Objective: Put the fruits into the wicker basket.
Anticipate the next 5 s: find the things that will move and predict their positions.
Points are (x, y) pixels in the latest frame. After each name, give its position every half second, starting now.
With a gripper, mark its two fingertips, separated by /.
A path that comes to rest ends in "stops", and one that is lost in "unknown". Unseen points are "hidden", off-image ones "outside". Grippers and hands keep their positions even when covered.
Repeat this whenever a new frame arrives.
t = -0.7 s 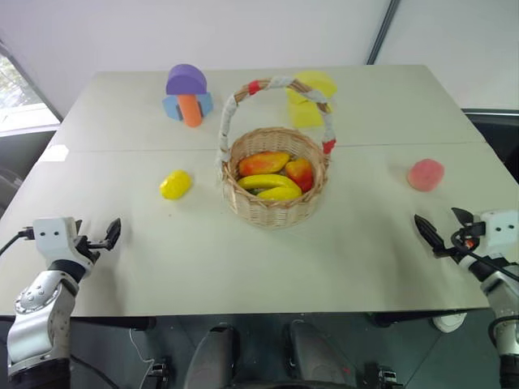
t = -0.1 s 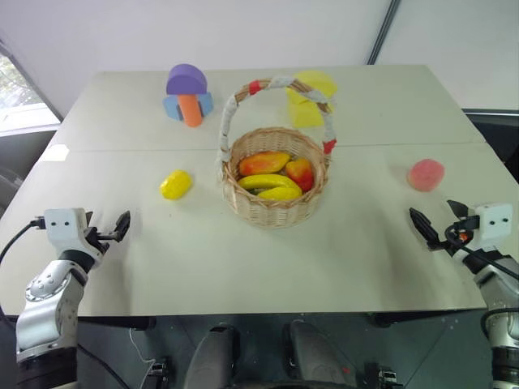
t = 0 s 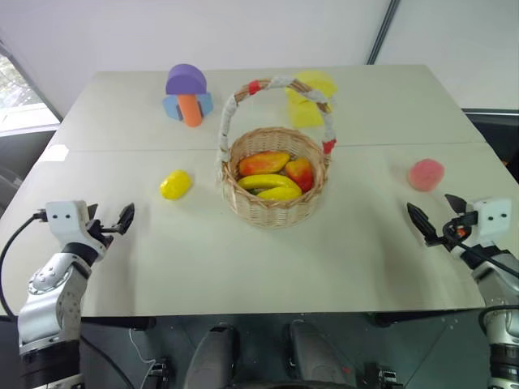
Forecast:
yellow lemon: (176, 185) (174, 183) (173, 181) (199, 172) (254, 164) (276, 165) stops
pink peach: (426, 175) (426, 175) (426, 175) (431, 177) (433, 177) (426, 174) (426, 167) (370, 165) (293, 171) (303, 177) (306, 177)
left gripper: (97, 203)/(133, 203) (120, 192)/(152, 194) (143, 180)/(172, 186) (187, 164)/(212, 178) (249, 150)/(273, 174) (280, 157)/(306, 191) (270, 165)/(295, 199) (244, 170)/(268, 202) (212, 169)/(236, 199) (220, 167)/(244, 197) (228, 167)/(253, 197)
right gripper: (407, 203)/(444, 194) (365, 209)/(396, 187) (322, 216)/(347, 181) (303, 213)/(325, 172) (342, 189)/(371, 159) (404, 168)/(441, 160) (405, 166)/(441, 160) (352, 170)/(383, 158) (277, 183)/(301, 153) (306, 166)/(334, 139) (320, 147)/(337, 141)

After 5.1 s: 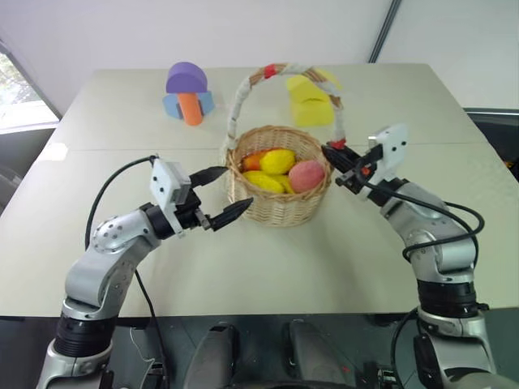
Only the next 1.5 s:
yellow lemon: (277, 161) (399, 122) (413, 134) (414, 135)
pink peach: (307, 177) (423, 152) (430, 159) (431, 160)
wicker basket: (281, 162) (415, 126) (422, 135) (423, 135)
left gripper: (229, 168)/(254, 198) (239, 166)/(264, 196) (237, 169)/(261, 198) (186, 184)/(212, 203)
right gripper: (321, 146)/(334, 143) (457, 130)/(468, 125) (465, 133)/(478, 131) (363, 196)/(390, 178)

